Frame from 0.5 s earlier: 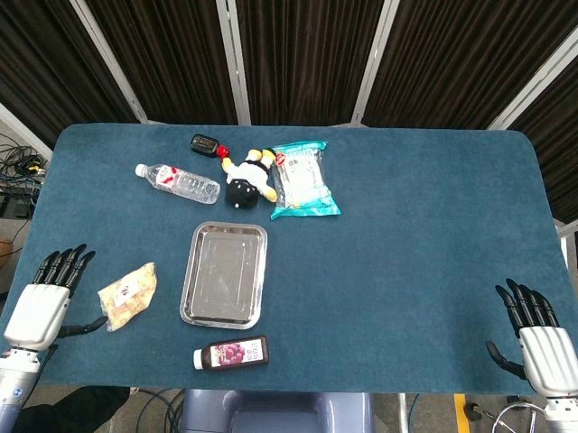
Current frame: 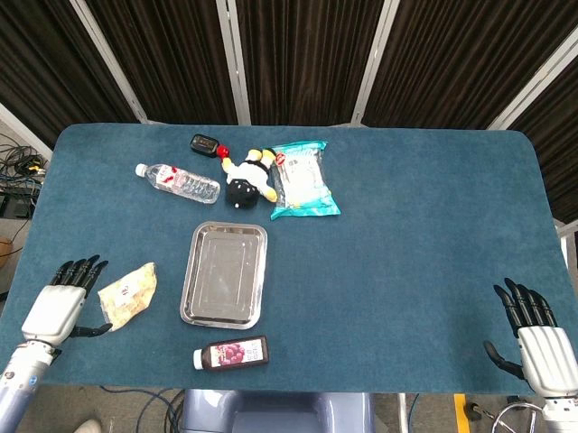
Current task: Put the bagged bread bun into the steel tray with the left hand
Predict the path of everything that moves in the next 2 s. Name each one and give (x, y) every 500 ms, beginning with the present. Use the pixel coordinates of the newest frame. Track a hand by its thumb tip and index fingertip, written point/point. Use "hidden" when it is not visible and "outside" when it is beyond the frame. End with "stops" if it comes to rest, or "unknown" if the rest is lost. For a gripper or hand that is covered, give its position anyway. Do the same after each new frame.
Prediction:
bagged bread bun: (128, 295) (131, 295) (124, 295) (186, 274) (234, 298)
left robot hand: (111, 325)/(107, 262) (130, 315)/(128, 271) (130, 304)/(121, 270) (189, 285)/(182, 253) (186, 294)/(188, 232)

